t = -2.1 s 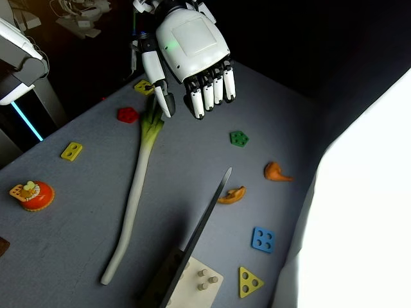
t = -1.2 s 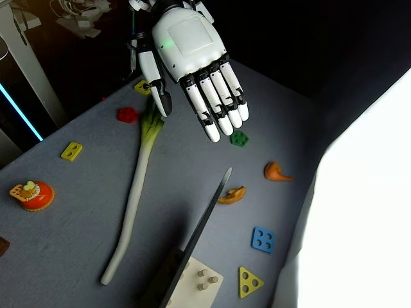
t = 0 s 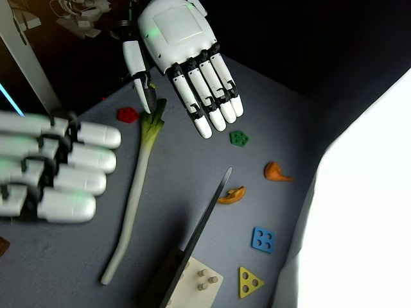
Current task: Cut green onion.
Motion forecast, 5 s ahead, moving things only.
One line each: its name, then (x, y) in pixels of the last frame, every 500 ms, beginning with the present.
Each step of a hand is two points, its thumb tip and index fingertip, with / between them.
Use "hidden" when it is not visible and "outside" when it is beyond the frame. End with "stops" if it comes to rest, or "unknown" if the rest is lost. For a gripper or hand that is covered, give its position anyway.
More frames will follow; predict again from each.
right robot hand: (150, 113)/(207, 137) (149, 116)/(201, 139) (134, 117)/(184, 139) (137, 116)/(183, 131) (124, 117)/(168, 133) (111, 118)/(153, 135) (106, 120)/(146, 137) (105, 123)/(146, 139) (104, 126)/(146, 141) (105, 127)/(147, 142) (105, 129)/(149, 143)

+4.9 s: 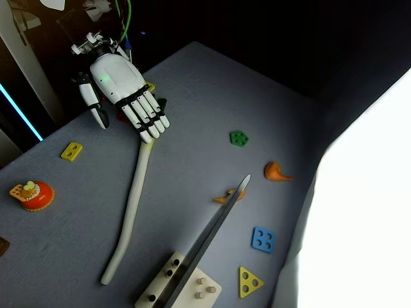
kitchen knife with orange handle: (189, 266) (198, 260) (148, 253) (113, 199) (109, 195) (109, 195) (109, 194) (108, 208) (95, 215) (86, 229) (92, 242)
left robot hand: outside outside (55, 307)/(119, 307) (22, 263)/(87, 281) (16, 238)/(56, 277) (27, 226)/(59, 266) (40, 215)/(69, 250) (35, 234)/(64, 269) (19, 239)/(48, 274) (4, 255)/(28, 291) (1, 274)/(19, 303)

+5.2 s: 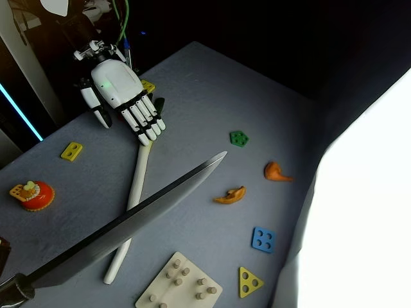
kitchen knife with orange handle: (94, 247) (109, 247) (136, 255) (163, 263) (174, 267) (174, 268) (178, 266) (177, 268) (179, 267) (180, 270) (191, 273)
right robot hand: (109, 128)/(146, 145) (107, 128)/(146, 145) (111, 127)/(151, 145) (115, 126)/(156, 145) (114, 126)/(156, 146) (110, 125)/(153, 149) (110, 126)/(154, 150) stops

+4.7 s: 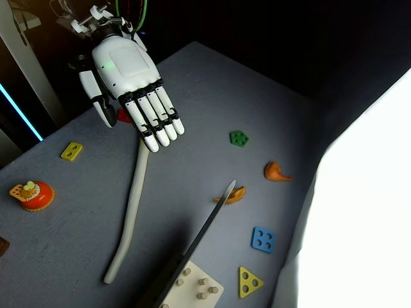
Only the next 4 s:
kitchen knife with orange handle: (180, 271) (198, 274) (205, 275) stops
wooden peg board: (180, 294) (186, 302) (189, 305) stops
left robot hand: outside outside outside outside outside (115, 305)/(122, 307) (62, 237)/(45, 307) outside outside
right robot hand: (112, 127)/(155, 152) (111, 127)/(155, 152) (111, 127)/(155, 152) (111, 127)/(155, 152) (107, 127)/(151, 153) (103, 128)/(146, 155) (91, 123)/(132, 151) (72, 119)/(103, 132) (66, 117)/(100, 126)

